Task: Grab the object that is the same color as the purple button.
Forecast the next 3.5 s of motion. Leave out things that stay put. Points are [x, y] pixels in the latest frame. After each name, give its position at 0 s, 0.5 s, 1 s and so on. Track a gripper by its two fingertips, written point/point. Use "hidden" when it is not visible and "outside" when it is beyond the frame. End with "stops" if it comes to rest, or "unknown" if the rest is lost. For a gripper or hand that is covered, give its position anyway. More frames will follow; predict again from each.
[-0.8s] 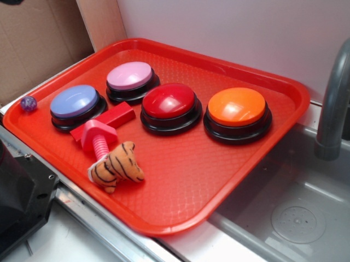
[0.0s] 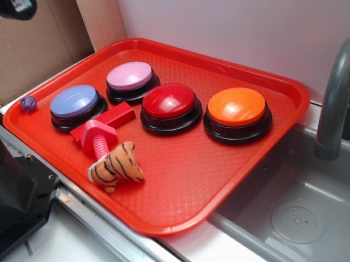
small purple ball: [28, 104] [28, 104] [28, 104] [28, 104] [28, 104] [29, 103] [30, 103] [35, 99]
robot's right gripper: outside/[27, 18] outside/[33, 39] [1, 71]/[42, 57] [6, 92]/[43, 76] [13, 107]/[48, 91] [19, 109]/[47, 96] [24, 107]/[43, 98] [29, 103]/[49, 95]

